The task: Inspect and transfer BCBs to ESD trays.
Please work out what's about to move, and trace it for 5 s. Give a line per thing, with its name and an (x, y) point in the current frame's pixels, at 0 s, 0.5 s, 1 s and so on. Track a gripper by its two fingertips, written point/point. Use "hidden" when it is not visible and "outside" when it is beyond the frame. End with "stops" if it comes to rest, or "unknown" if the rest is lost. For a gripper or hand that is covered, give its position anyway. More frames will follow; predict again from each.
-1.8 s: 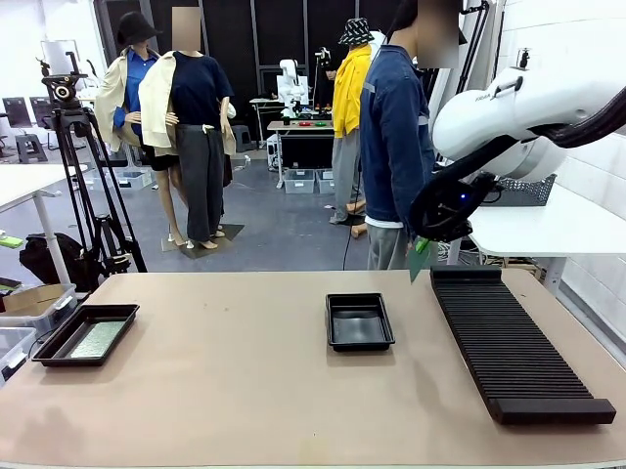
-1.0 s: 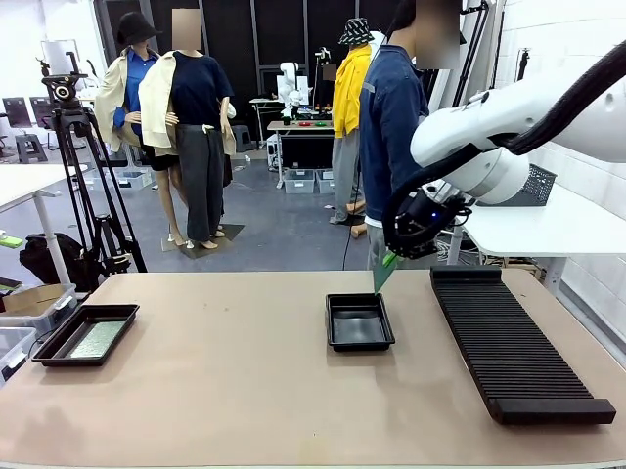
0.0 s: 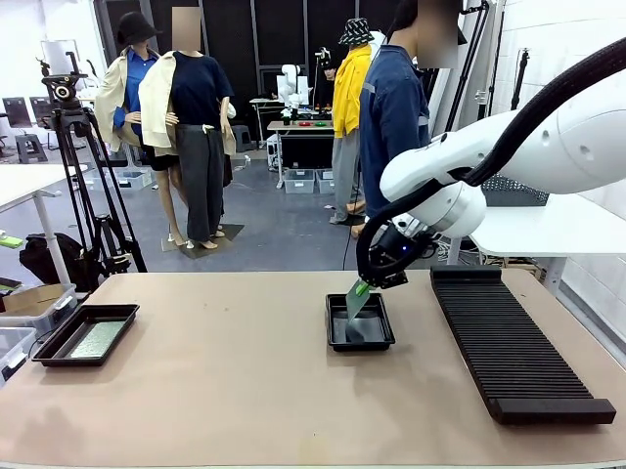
green circuit board: (357, 299) (350, 310) (350, 311) (350, 311) (350, 316) (356, 325) stops
robot's left gripper: (21, 247)/(20, 286) (21, 247)/(20, 286) (21, 247)/(20, 286) (21, 247)/(20, 286) (21, 247)/(20, 286) (21, 247)/(20, 286) (21, 247)/(20, 286) (21, 247)/(20, 286) (21, 247)/(20, 286) (21, 247)/(20, 286) (34, 242)/(32, 280)
robot's right gripper: (360, 294)/(359, 294) (353, 303)/(352, 303) (353, 303)/(352, 303) (353, 303)/(352, 303) (356, 306)/(348, 301) (374, 302)/(347, 291) (390, 295)/(352, 284) (391, 296)/(353, 285) (391, 296)/(353, 285) (391, 296)/(353, 285) (397, 286)/(360, 271)

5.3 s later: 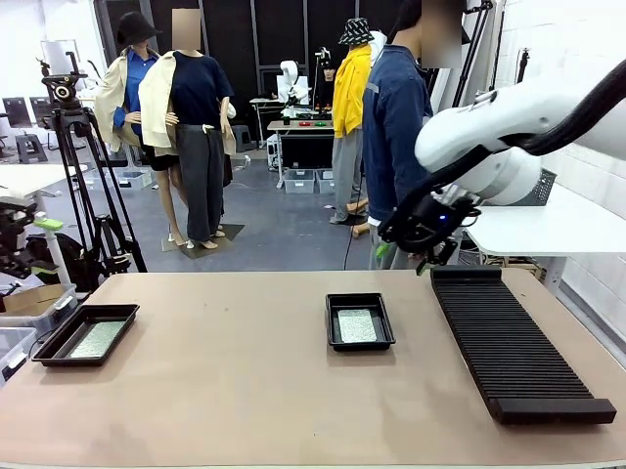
robot's left gripper: (63, 230)/(59, 269) (111, 203)/(103, 243) (181, 206)/(161, 243) (237, 221)/(209, 252) (276, 241)/(242, 261) (300, 262)/(263, 276) (321, 271)/(284, 283) (333, 299)/(296, 310) (344, 308)/(307, 318) (350, 315)/(313, 324) (348, 315)/(318, 323)
robot's right gripper: (417, 273)/(381, 255) (452, 266)/(421, 242) (486, 267)/(461, 237) (511, 271)/(493, 240) (523, 276)/(512, 242) (523, 282)/(515, 247) stops

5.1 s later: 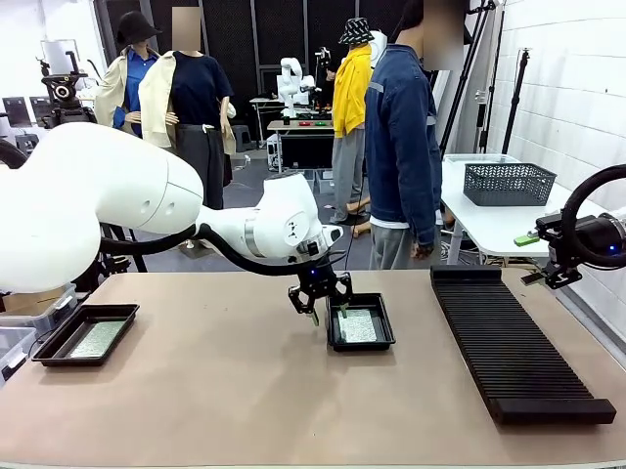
green circuit board: (356, 325) (355, 325) (354, 325) (354, 325) (345, 327) (325, 331) (300, 334) (276, 338) (248, 340) (215, 336) (188, 341)
black ESD tray: (359, 321) (358, 321) (358, 321) (357, 322) (348, 324) (325, 328) (298, 331) (272, 334) (241, 335) (207, 331) (179, 336)
robot's left gripper: (346, 316)/(320, 323) (335, 322)/(327, 324) (332, 323)/(331, 323) (332, 323)/(331, 323) (327, 321)/(326, 321) (301, 326)/(300, 326) (275, 327)/(274, 327) (250, 330)/(248, 330) (218, 332)/(217, 332) (184, 327)/(183, 327) (155, 334)/(154, 334)

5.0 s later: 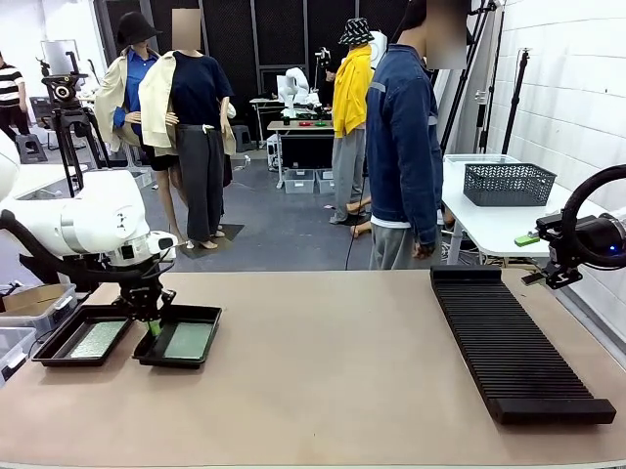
robot's left gripper: (155, 334)/(154, 334) (147, 337)/(146, 337) (152, 333)/(140, 333) (160, 318)/(131, 319) (164, 315)/(126, 316) (164, 315)/(126, 316) (164, 315)/(126, 316) (165, 314)/(127, 316) (161, 280)/(128, 293) (110, 258)/(87, 283) (83, 236)/(74, 273)

